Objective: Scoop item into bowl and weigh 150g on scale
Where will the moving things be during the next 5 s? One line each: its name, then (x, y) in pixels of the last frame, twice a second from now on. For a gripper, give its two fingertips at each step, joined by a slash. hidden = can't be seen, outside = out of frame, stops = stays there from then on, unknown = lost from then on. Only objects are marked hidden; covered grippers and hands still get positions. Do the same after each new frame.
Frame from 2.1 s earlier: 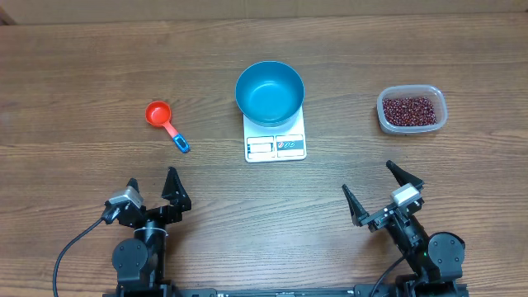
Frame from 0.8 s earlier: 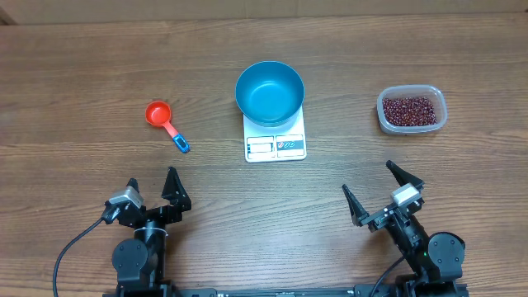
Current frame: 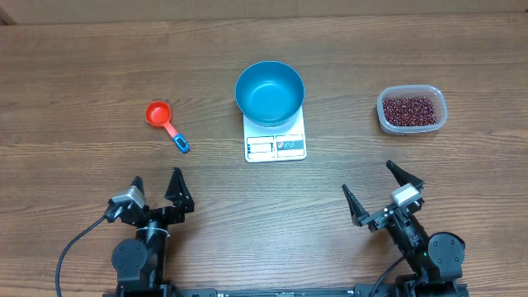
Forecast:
red scoop with blue handle: (166, 124) (166, 124) (166, 124) (166, 124) (166, 124) (165, 123) (164, 123) (193, 121) (240, 114) (278, 115) (281, 116)
robot's left gripper: (143, 178)/(179, 170) (122, 178)/(164, 163) (125, 142)/(166, 123) (141, 142)/(174, 122) (155, 137)/(179, 120) (160, 129)/(176, 117) (166, 127)/(169, 124) (169, 115)/(173, 113) (238, 97)/(242, 95) (284, 115)/(288, 112) (288, 117)/(292, 114)
robot's right gripper: (346, 185)/(386, 162) (346, 185)/(386, 162) (346, 185)/(386, 162) (346, 185)/(386, 162) (346, 185)/(386, 162) (346, 185)/(386, 162) (346, 185)/(386, 162) (346, 185)/(386, 162) (342, 189)/(381, 164) (320, 241)/(337, 196) (332, 209)/(350, 181)

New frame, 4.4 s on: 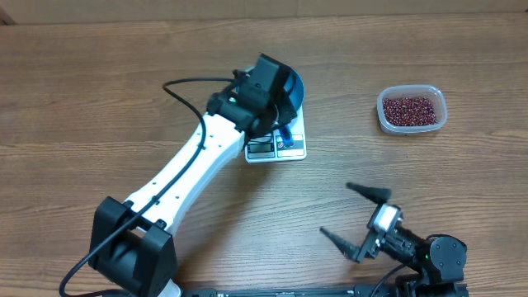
red scoop with blue handle: (277, 115) (280, 116) (284, 117) (285, 116) (286, 115) hidden hidden hidden (306, 113) (338, 116) (367, 111)
robot's left gripper: (279, 114)/(283, 112) (288, 117)/(292, 114) (288, 117)/(292, 114) (290, 116)/(293, 114) (292, 118)/(295, 114) (295, 120)/(298, 116) (295, 119)/(298, 116) (294, 118)/(297, 115) (300, 114)/(315, 100) (301, 83)/(323, 81) (281, 96)/(305, 97)
robot's right gripper: (322, 227)/(345, 185) (327, 221)/(346, 185) (340, 196)/(354, 180) (336, 172)/(353, 167) (305, 138)/(325, 134) (299, 130)/(311, 127) (300, 126)/(307, 125) (299, 123)/(300, 123) (305, 122)/(305, 122) (341, 131)/(342, 131) (378, 122)/(379, 122)

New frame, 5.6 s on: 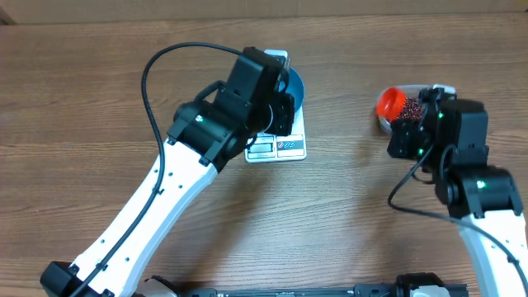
red scoop with blue handle: (395, 113) (426, 97) (429, 96) (432, 94) (433, 94) hidden hidden hidden hidden hidden (415, 114)
robot's left gripper: (283, 106)/(288, 106) (284, 137)/(284, 137) (280, 154)/(280, 154) (283, 148)/(283, 148) (288, 146)/(288, 146) (288, 145)/(288, 145) (291, 146)/(291, 146) stops
robot's right gripper: (397, 124)/(397, 124) (421, 113)/(421, 113) (434, 110)/(434, 110) (431, 111)/(431, 111) (441, 102)/(441, 102) (430, 117)/(430, 117) (426, 118)/(426, 118) (417, 120)/(417, 120) (408, 122)/(408, 122) stops

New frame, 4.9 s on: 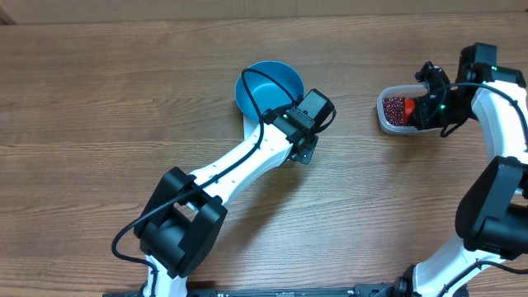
red scoop with blue handle: (415, 114) (415, 113) (416, 115) (415, 116) (415, 116) (417, 113) (425, 111) (426, 109) stops
robot's left gripper: (292, 146)/(292, 146) (292, 146)/(292, 146) (292, 146)/(292, 146) (292, 146)/(292, 146) (292, 146)/(292, 146) (291, 147)/(291, 147) (290, 148)/(290, 148) (291, 148)/(291, 149) (290, 147)/(290, 147) (285, 140)/(285, 140) (280, 143)/(280, 143)
robot's right gripper: (409, 121)/(409, 121) (410, 121)/(410, 121) (413, 120)/(413, 120) (414, 122)/(414, 122) (420, 123)/(420, 123) (425, 119)/(425, 119) (435, 119)/(435, 119) (434, 118)/(434, 118) (440, 118)/(440, 118) stops

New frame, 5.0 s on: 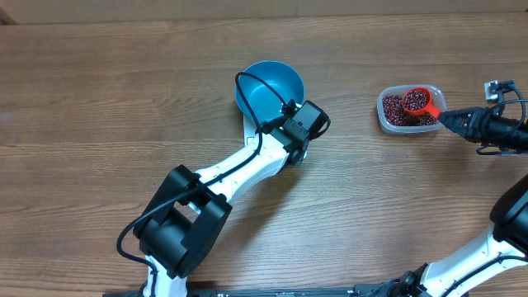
robot's left gripper: (280, 143)/(280, 143) (281, 142)/(281, 143) (282, 139)/(282, 139) (282, 141)/(282, 141) (281, 142)/(281, 142) (281, 142)/(281, 143) (282, 140)/(282, 140) (272, 137)/(272, 137) (253, 139)/(291, 158) (247, 137)/(285, 157) (234, 135)/(273, 156)

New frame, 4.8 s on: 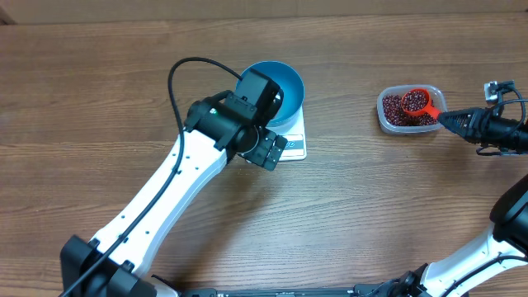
red scoop with blue handle: (427, 108) (427, 109) (425, 100) (367, 82) (305, 83) (293, 85) (294, 85) (295, 86) hidden hidden hidden
robot's right gripper: (439, 118)/(439, 118) (439, 119)/(439, 119) (441, 111)/(441, 111) (380, 93)/(380, 93) (312, 89)/(312, 89) (305, 94)/(305, 94) (301, 98)/(301, 98) (303, 94)/(303, 94) (297, 98)/(297, 98) (291, 101)/(291, 101) (294, 102)/(294, 102)

